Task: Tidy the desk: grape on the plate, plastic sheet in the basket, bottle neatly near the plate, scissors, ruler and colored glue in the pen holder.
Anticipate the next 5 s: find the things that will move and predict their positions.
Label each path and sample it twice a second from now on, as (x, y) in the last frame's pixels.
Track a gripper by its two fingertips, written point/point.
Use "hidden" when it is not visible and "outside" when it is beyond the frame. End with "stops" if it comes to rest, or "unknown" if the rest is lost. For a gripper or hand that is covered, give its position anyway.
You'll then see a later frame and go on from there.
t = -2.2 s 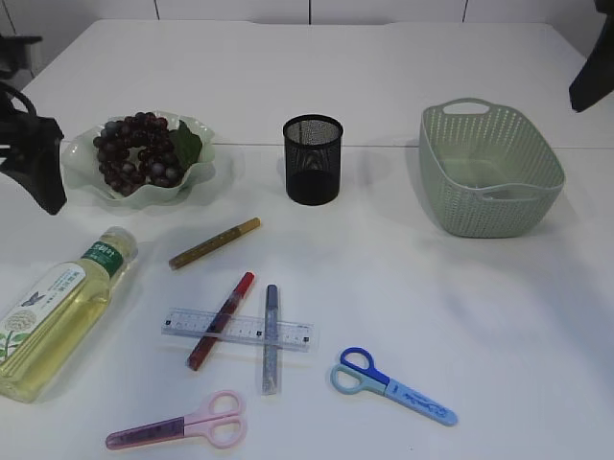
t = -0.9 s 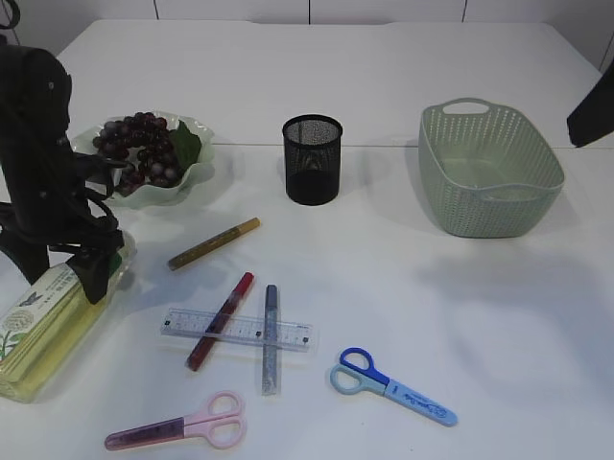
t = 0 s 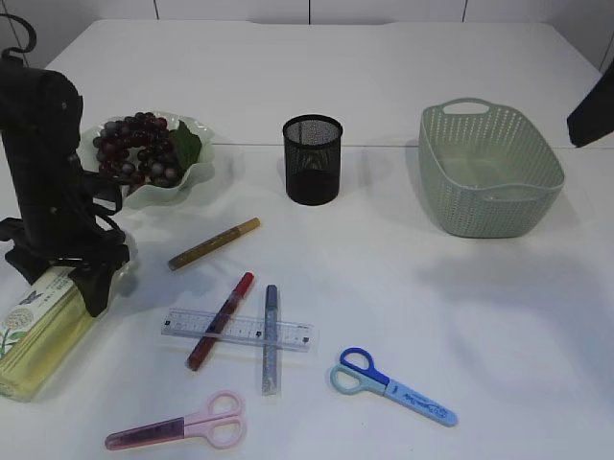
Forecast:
bottle of yellow tea: (59, 315) (59, 313) (57, 299) (39, 259) (21, 219) (4, 179) (31, 162) (76, 171) (89, 187) (90, 187) (96, 188)
robot's left gripper: (54, 298)/(95, 309) (60, 299)/(96, 308) (59, 278)/(97, 284) outside/(23, 194) outside outside outside/(32, 120) (68, 153)/(103, 152) (80, 168)/(113, 167) (82, 169)/(115, 168) (88, 169)/(122, 171)
robot's right gripper: (578, 131)/outside (580, 132)/outside (580, 132)/outside (581, 133)/outside (584, 134)/outside (585, 135)/outside (611, 145)/outside outside stops

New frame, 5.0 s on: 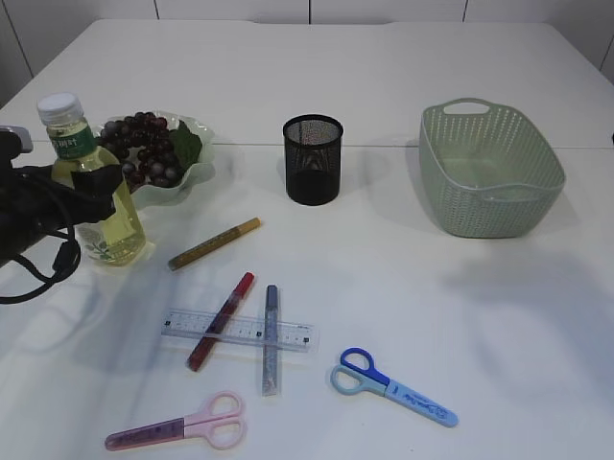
robot's left gripper: (88, 169)/(122, 171) (94, 175)/(132, 181) (87, 180)/(132, 188) (82, 168)/(129, 175) (64, 120)/(113, 128) (33, 89)/(83, 96) outside/(2, 72) outside outside outside outside
robot's right gripper: outside outside outside outside outside outside outside (569, 171)/outside (424, 292)/(459, 265) (402, 368)/(421, 330) (404, 371)/(420, 331)

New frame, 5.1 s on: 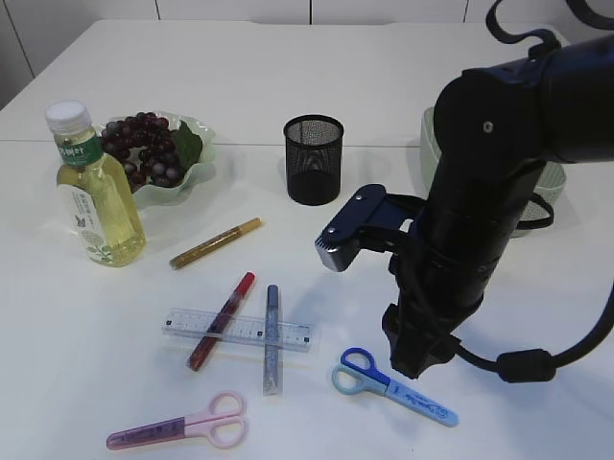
blue scissors: (389, 386) (389, 386) (389, 386) (389, 386) (389, 386) (389, 386) (389, 387) (390, 387) (391, 397) (387, 399) (382, 391)
robot's right gripper: (404, 371)/(420, 331) (397, 405)/(414, 367) (397, 421)/(414, 384) (396, 420)/(414, 384) (398, 417)/(415, 385) (393, 416)/(410, 382) (391, 410)/(406, 384) (393, 403)/(402, 388) (393, 416)/(403, 401) (387, 417)/(399, 404) (381, 409)/(394, 396)

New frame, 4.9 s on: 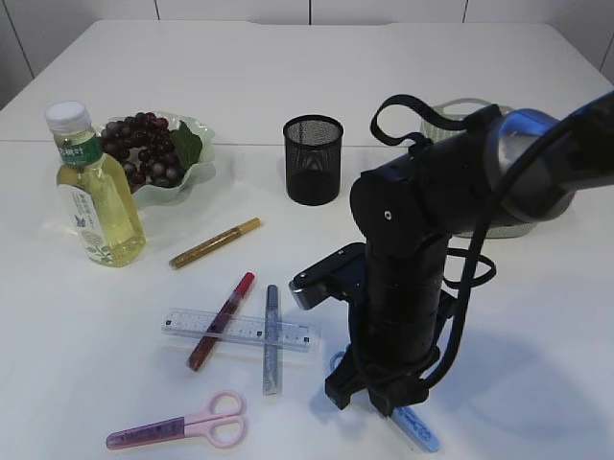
blue scissors: (382, 395) (384, 368) (356, 276) (364, 178) (333, 100) (308, 51) (307, 55) (309, 82) (311, 112) (313, 144) (313, 148)
robot's right gripper: (381, 408)/(394, 395) (384, 389)/(397, 376) (358, 299)/(372, 287) (360, 197)/(375, 188) (332, 115)/(348, 108) (306, 62)/(321, 57) (304, 72)/(317, 68) (307, 90)/(320, 86) (307, 105)/(320, 101) (303, 112)/(327, 106) (302, 86)/(329, 80)

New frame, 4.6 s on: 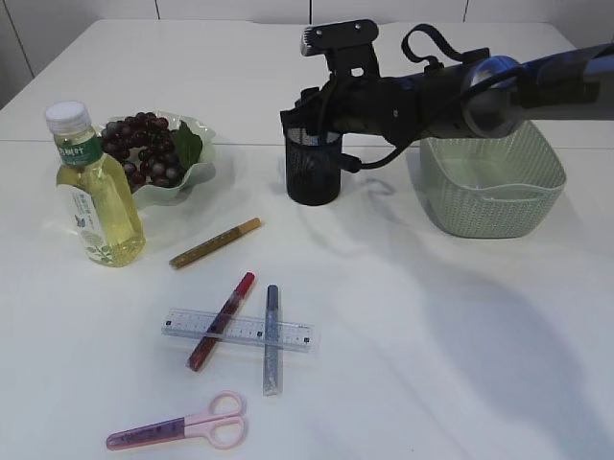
robot's left gripper: outside outside outside outside outside outside (104, 282)/(114, 329) (153, 338)/(154, 389) (158, 370)/(157, 422) (166, 395)/(165, 445) (174, 387)/(173, 437)
robot's right gripper: (302, 112)/(327, 106) (302, 78)/(329, 73) (329, 85)/(359, 81) (350, 136)/(382, 132) (392, 218)/(426, 213) (478, 268)/(518, 261) (571, 408)/(611, 393) (589, 401)/outside (598, 397)/outside stops

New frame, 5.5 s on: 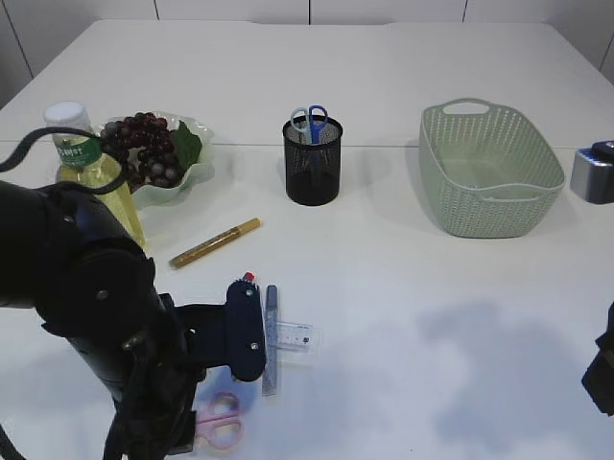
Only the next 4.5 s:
pink scissors: (183, 425) (183, 425) (183, 425) (183, 425) (183, 425) (183, 425) (183, 425) (189, 429) (200, 434) (209, 437)
robot's left gripper: (181, 397)/(180, 446) (183, 397)/(182, 445) (174, 390)/(176, 436) (177, 397)/(180, 443) (183, 407)/(186, 453) (184, 408)/(187, 454) (186, 419)/(189, 458) (191, 423)/(194, 449) (211, 434)/(217, 452) (212, 435)/(217, 451)

